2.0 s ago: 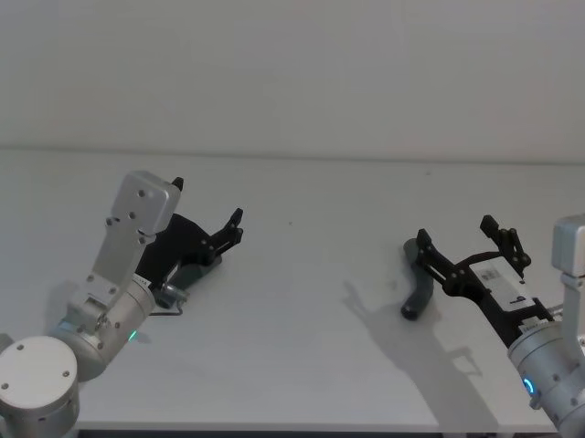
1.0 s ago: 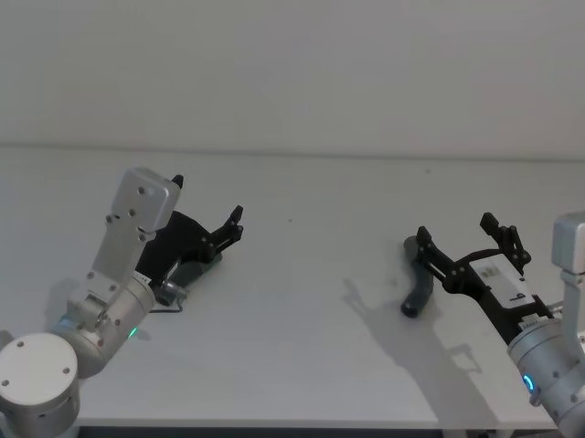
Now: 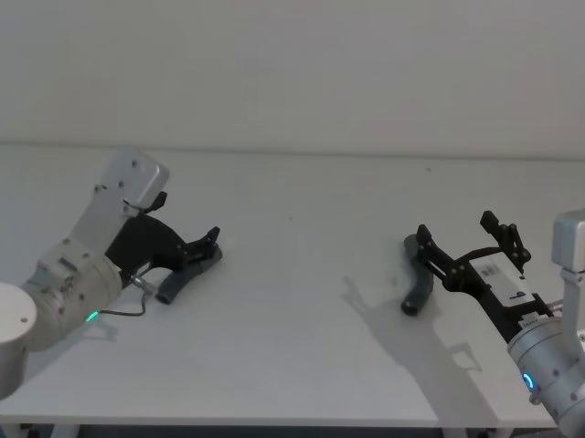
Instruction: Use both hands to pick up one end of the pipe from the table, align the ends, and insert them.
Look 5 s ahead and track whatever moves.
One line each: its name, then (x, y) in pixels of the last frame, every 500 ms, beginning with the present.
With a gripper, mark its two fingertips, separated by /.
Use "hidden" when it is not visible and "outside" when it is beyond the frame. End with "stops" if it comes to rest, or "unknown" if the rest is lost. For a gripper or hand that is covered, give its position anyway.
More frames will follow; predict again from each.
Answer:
robot's left gripper: (165, 196)/(215, 232) (161, 205)/(207, 241) (163, 216)/(207, 251) (168, 218)/(211, 252) (169, 230)/(211, 262) (172, 234)/(213, 265) (176, 240)/(217, 269) (182, 246)/(215, 268) (191, 253)/(206, 263) stops
robot's right gripper: (425, 238)/(486, 224) (425, 238)/(486, 224) (425, 238)/(486, 224) (425, 238)/(486, 224) (425, 238)/(486, 224) (425, 238)/(486, 224) (425, 238)/(486, 224) (425, 238)/(486, 224) (425, 238)/(486, 224) (421, 235)/(480, 223) (417, 242)/(475, 235)

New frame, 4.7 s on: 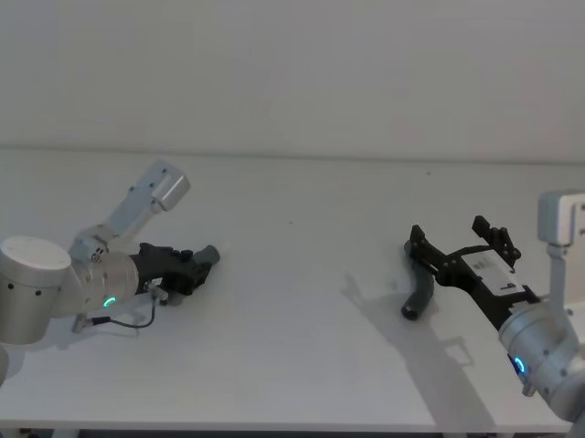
gray corrugated hose: (420, 279) (420, 279) (420, 279) (420, 279) (420, 279) (420, 279) (417, 279) (412, 280) (408, 280) (407, 280) (410, 266)
robot's right gripper: (419, 235)/(478, 225) (415, 248)/(472, 242) (411, 263)/(467, 254) (407, 271)/(462, 261) (401, 277)/(455, 268) (394, 279)/(447, 271) (391, 281)/(444, 273) (390, 281)/(438, 274) (401, 280)/(426, 276) (407, 279)/(421, 277) (410, 269)/(424, 267)

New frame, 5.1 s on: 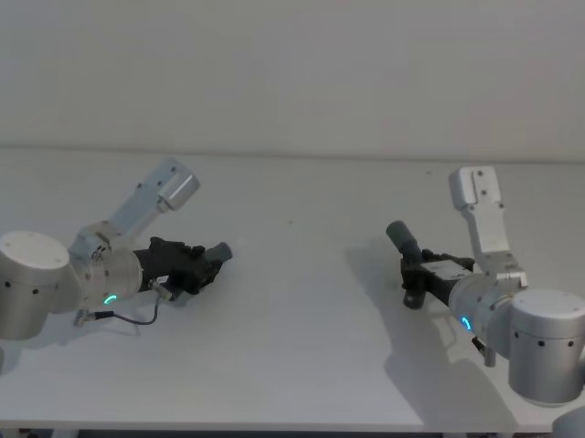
gray hose with white connector: (200, 266) (219, 254) (222, 252) (219, 252) (219, 254) (221, 259) (218, 266) (216, 273) (216, 279) (218, 286) (218, 290)
gray corrugated hose: (411, 262) (411, 235) (405, 245) (396, 272) (385, 307) (375, 330) (372, 328) (369, 325) (364, 322) (357, 319) (350, 319)
robot's left gripper: (203, 249)/(217, 260) (226, 237)/(237, 251) (230, 233)/(239, 251) (227, 234)/(234, 253) (229, 238)/(235, 257) (233, 245)/(238, 266) (232, 254)/(235, 275) (231, 259)/(234, 280) (232, 264)/(234, 285) (233, 268)/(235, 289) (234, 272)/(236, 293)
robot's right gripper: (411, 263)/(426, 261) (410, 236)/(425, 233) (403, 243)/(416, 236) (391, 273)/(402, 263) (380, 312)/(387, 299) (370, 338)/(375, 323) (367, 334)/(372, 320) (364, 332)/(370, 317) (359, 326)/(365, 313) (353, 321)/(358, 308) (345, 320)/(350, 307)

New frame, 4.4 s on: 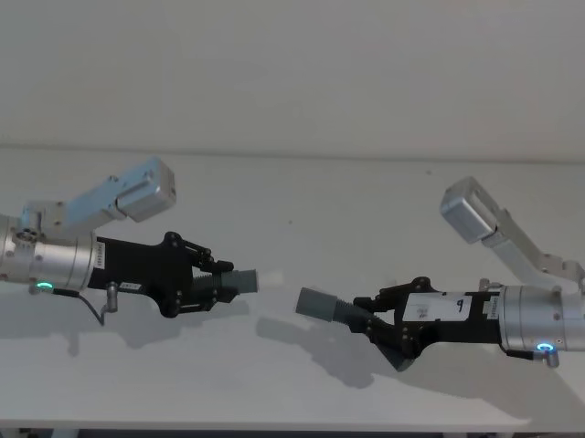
gray hose with white connector: (218, 285) (218, 289) (218, 292) (217, 292) (216, 291) (217, 291) (219, 292) (222, 293) (224, 293) (226, 294) (229, 294)
gray corrugated hose: (358, 319) (352, 319) (346, 318) (344, 316) (341, 314) (341, 313) (344, 313) (347, 313) (350, 315) stops
robot's left gripper: (233, 268)/(235, 289) (234, 271)/(236, 292) (234, 275)/(236, 296) (233, 278)/(235, 299) (232, 278)/(234, 299) (231, 274)/(234, 294) (236, 276)/(238, 296) (236, 276)/(239, 297) (237, 276)/(239, 297) (240, 277)/(242, 298) (244, 280)/(245, 301)
robot's right gripper: (354, 322)/(359, 309) (346, 320)/(352, 306) (340, 321)/(345, 307) (336, 319)/(342, 306) (334, 315)/(340, 302) (335, 314)/(341, 302) (336, 314)/(342, 301) (340, 313)/(345, 301) (347, 315)/(353, 303) stops

